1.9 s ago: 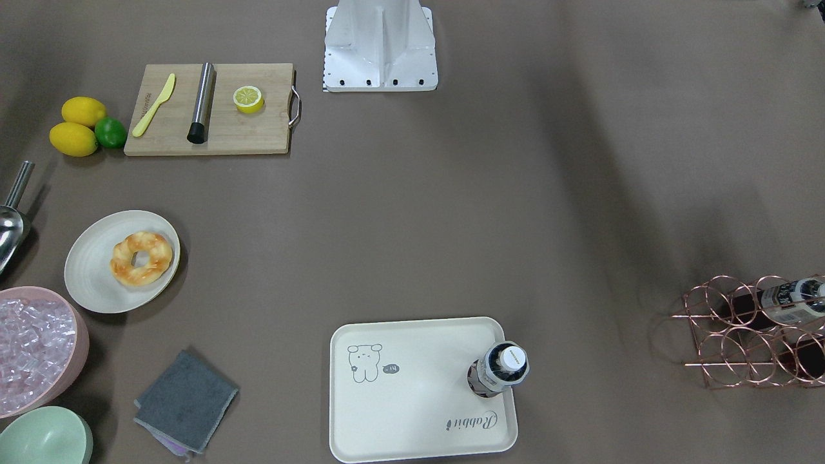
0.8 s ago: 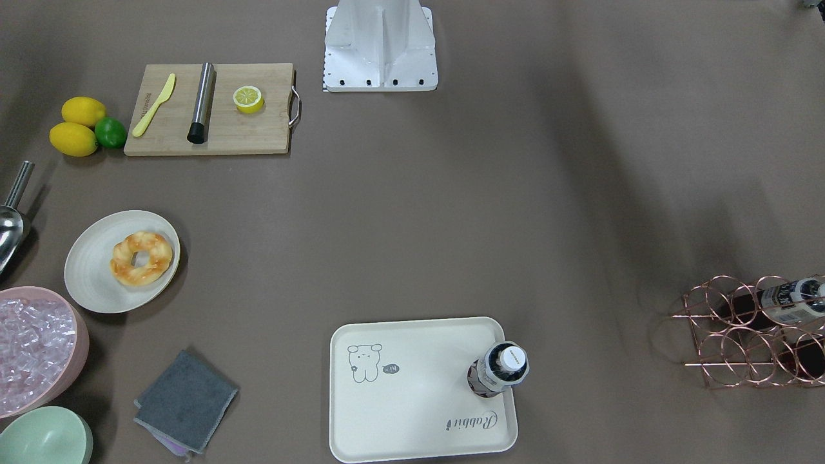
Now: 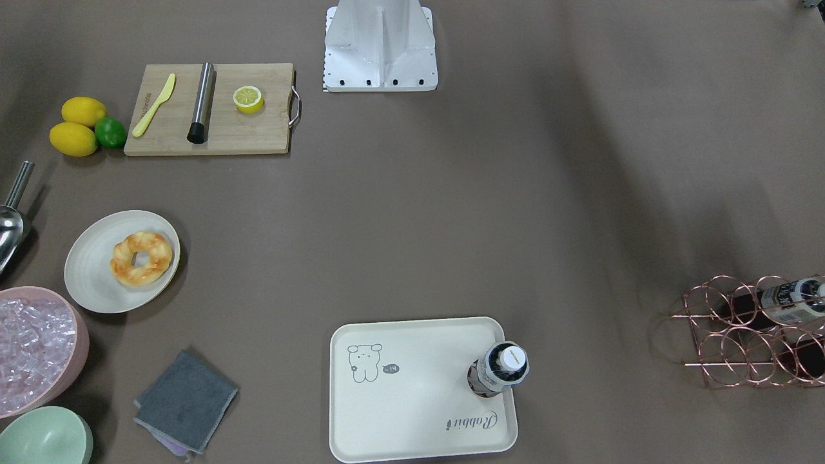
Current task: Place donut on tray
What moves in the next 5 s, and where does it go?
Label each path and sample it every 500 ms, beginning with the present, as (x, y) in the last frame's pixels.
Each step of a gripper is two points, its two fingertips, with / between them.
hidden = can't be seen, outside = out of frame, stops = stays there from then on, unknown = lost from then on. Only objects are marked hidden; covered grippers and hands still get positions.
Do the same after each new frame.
black robot gripper: outside outside outside outside outside outside outside (66, 213)/(71, 204) (90, 228)/(95, 220) (107, 240)/(112, 232) (100, 240)/(105, 233)

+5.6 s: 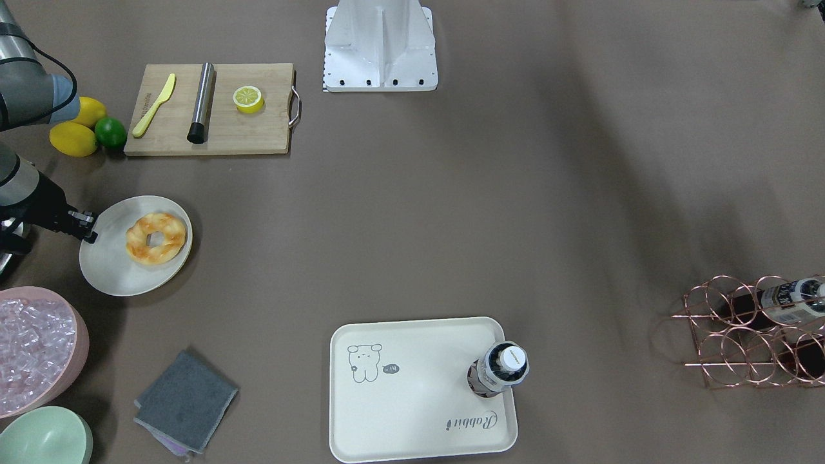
white round plate: (135, 245) (200, 262) (265, 279) (321, 316) (376, 355) (391, 372) (393, 382) (395, 391) stops
golden donut: (156, 238) (220, 256) (285, 274) (340, 312) (395, 353) (410, 372) (412, 383) (414, 394) stops
black robot gripper: (93, 241)/(97, 235) (155, 250)/(160, 243) (217, 259)/(223, 252) (277, 287)/(286, 279) (338, 317)/(349, 310) (359, 334)/(371, 326) (367, 347)/(379, 339) (375, 360)/(387, 351) (315, 332)/(325, 321) (227, 293)/(235, 280) (92, 244)/(99, 233)

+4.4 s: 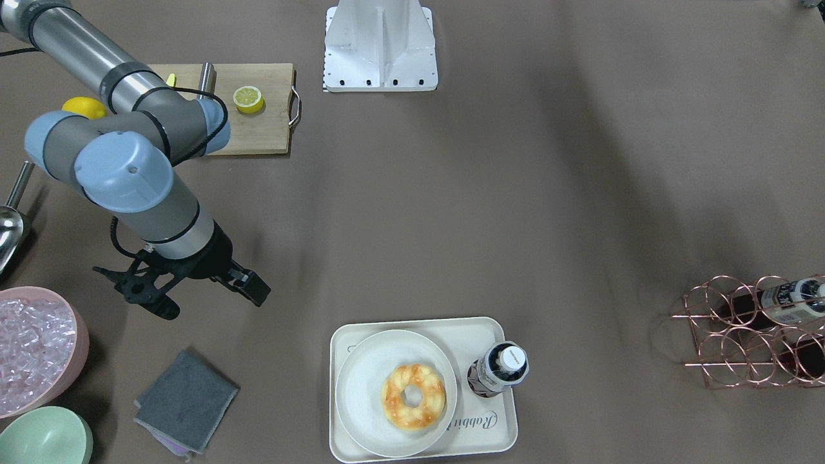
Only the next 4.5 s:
black robot gripper: (259, 304)/(268, 291) (125, 256)/(131, 244) (9, 214)/(14, 204) outside outside outside outside outside outside outside

